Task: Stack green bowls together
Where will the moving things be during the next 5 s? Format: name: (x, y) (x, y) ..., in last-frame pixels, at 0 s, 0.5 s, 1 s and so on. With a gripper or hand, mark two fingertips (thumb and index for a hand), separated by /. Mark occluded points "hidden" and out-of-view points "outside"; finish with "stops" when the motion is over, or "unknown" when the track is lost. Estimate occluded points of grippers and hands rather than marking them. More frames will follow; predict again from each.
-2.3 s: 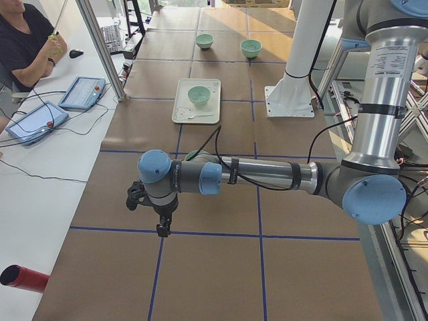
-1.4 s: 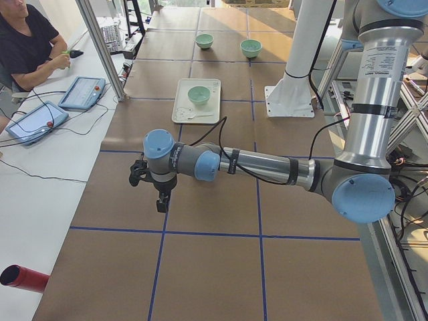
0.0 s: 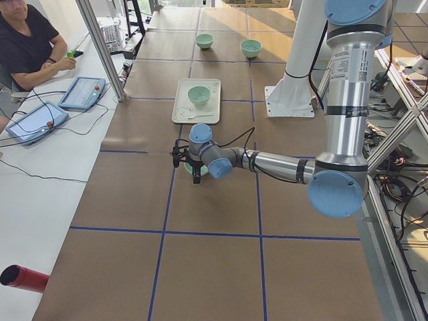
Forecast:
green bowl: (198, 163) (198, 163) (195, 152) (191, 139) (187, 127) (185, 118) (186, 110) (188, 102) (192, 96) (195, 91) (197, 90)
robot's left gripper: (195, 182)/(194, 165) (197, 185)/(196, 170) (196, 177)/(196, 175) (198, 164)/(198, 163) (192, 140)/(191, 139) (187, 127)/(187, 127) (186, 122)/(186, 121) (193, 113)/(192, 112) (201, 100)/(200, 99) (201, 95)/(201, 94) (203, 95)/(203, 94)
robot's right gripper: (204, 6)/(205, 2) (203, 7)/(204, 4) (202, 9)/(204, 6) (200, 14)/(202, 10) (202, 28)/(203, 23) (205, 38)/(206, 34) (206, 40)/(207, 37) (206, 40)/(206, 40) (204, 38)/(204, 38) (201, 37)/(201, 37) (200, 36)/(200, 36)

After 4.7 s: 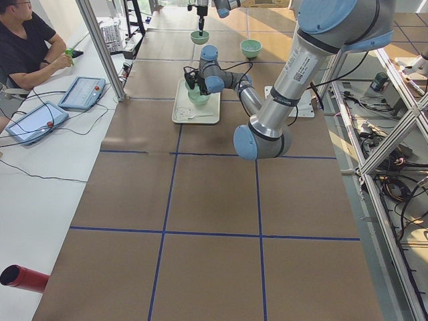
green bowl: (199, 37) (199, 37) (198, 36) (192, 39) (184, 44) (189, 59) (194, 75) (197, 85) (199, 90) stops
hand on the right: (68, 55)/(72, 58) (68, 55)/(72, 59) (68, 56)/(73, 59) (68, 56)/(72, 59) (67, 55)/(71, 59) (62, 53)/(67, 57) (58, 51)/(62, 56) (55, 50)/(60, 55) (54, 51)/(59, 55) (58, 53)/(63, 57) (62, 55)/(67, 59)
robot's left gripper: (202, 95)/(201, 94) (204, 95)/(204, 94) (206, 99)/(201, 88) (197, 98)/(192, 85) (182, 105)/(180, 90) (168, 120)/(168, 105) (159, 136)/(161, 120) (157, 139)/(160, 123) (157, 139)/(160, 123) (157, 140)/(160, 124) (158, 146)/(162, 130)
robot's right gripper: (201, 37)/(201, 37) (200, 36)/(200, 36) (200, 36)/(200, 36) (193, 35)/(193, 35) (187, 44)/(187, 44) (186, 61)/(187, 60) (194, 77)/(194, 77) (198, 82)/(198, 81) (198, 82)/(199, 81) (195, 81)/(197, 75) (192, 66)/(194, 61)

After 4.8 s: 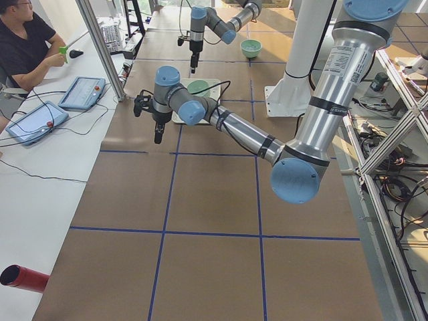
hand on the right: (61, 54)/(66, 58) (65, 57)/(69, 61) (68, 60)/(73, 63) (69, 59)/(74, 62) (69, 57)/(74, 61) (69, 56)/(73, 59) (68, 56)/(72, 59) (67, 56)/(71, 59) (65, 56)/(70, 59) stops
robot's left gripper: (157, 143)/(161, 127) (157, 156)/(162, 139) (161, 186)/(169, 167) (161, 218)/(171, 197) (168, 238)/(176, 215) (178, 241)/(185, 217) (181, 238)/(186, 214) stops
robot's right gripper: (192, 74)/(195, 68) (193, 52)/(194, 47) (199, 33)/(198, 27) (204, 17)/(201, 12) (207, 8)/(205, 3) (207, 8)/(206, 3) (208, 7)/(208, 2) stops

